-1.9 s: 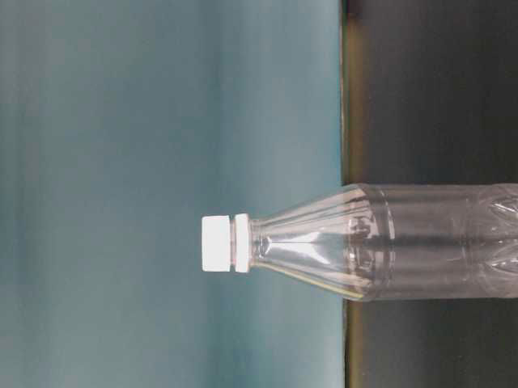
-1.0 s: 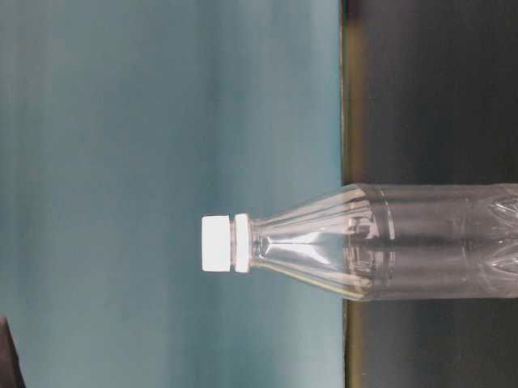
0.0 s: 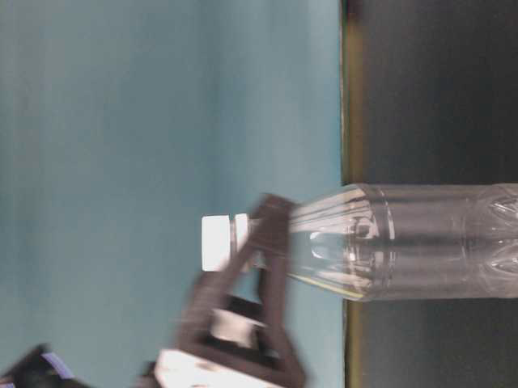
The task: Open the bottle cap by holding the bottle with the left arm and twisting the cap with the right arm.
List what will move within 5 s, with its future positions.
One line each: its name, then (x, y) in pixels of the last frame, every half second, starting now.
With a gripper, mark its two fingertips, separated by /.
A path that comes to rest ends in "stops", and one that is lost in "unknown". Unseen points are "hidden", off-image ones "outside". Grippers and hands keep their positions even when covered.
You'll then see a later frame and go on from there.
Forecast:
left gripper: outside outside outside outside outside (124, 67)/(81, 84) (151, 163)/(121, 225) (202, 210)/(181, 282) (231, 221)/(222, 266) (226, 233)/(224, 254) (224, 249)/(226, 235)
right gripper: (277, 198)/(243, 238) (389, 204)/(330, 239) (482, 214)/(425, 225) (495, 212)/(441, 221) (495, 212)/(443, 221) (495, 212)/(444, 221) stops

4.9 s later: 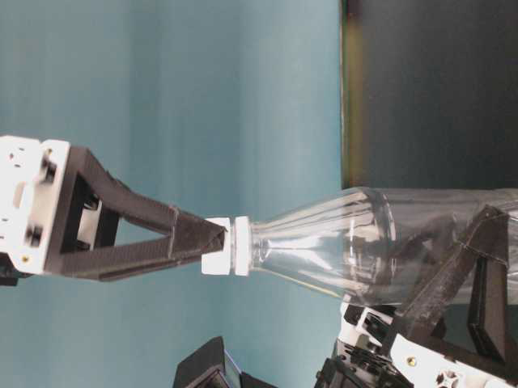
white bottle cap: (216, 246) (216, 245) (216, 247) (216, 245) (215, 244) (215, 240) (215, 239) (215, 240) (215, 240) (215, 238) (215, 230)
left gripper: (224, 247)/(226, 238) (223, 257)/(228, 226) (223, 258)/(230, 226) (188, 235)/(177, 246) (153, 211)/(125, 266) (177, 198)/(148, 283) (205, 192)/(187, 280) (226, 197)/(216, 279) (230, 200)/(222, 273) (227, 214)/(222, 268) (223, 220)/(223, 251)

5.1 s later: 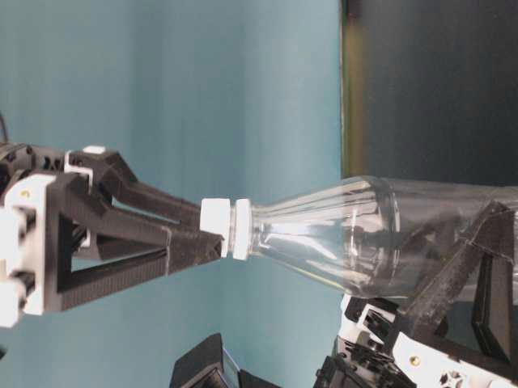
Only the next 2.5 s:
left gripper: (222, 221)/(223, 247) (220, 252)/(226, 230) (222, 256)/(229, 226) (189, 233)/(182, 224) (129, 190)/(100, 223) (70, 148)/(18, 222)

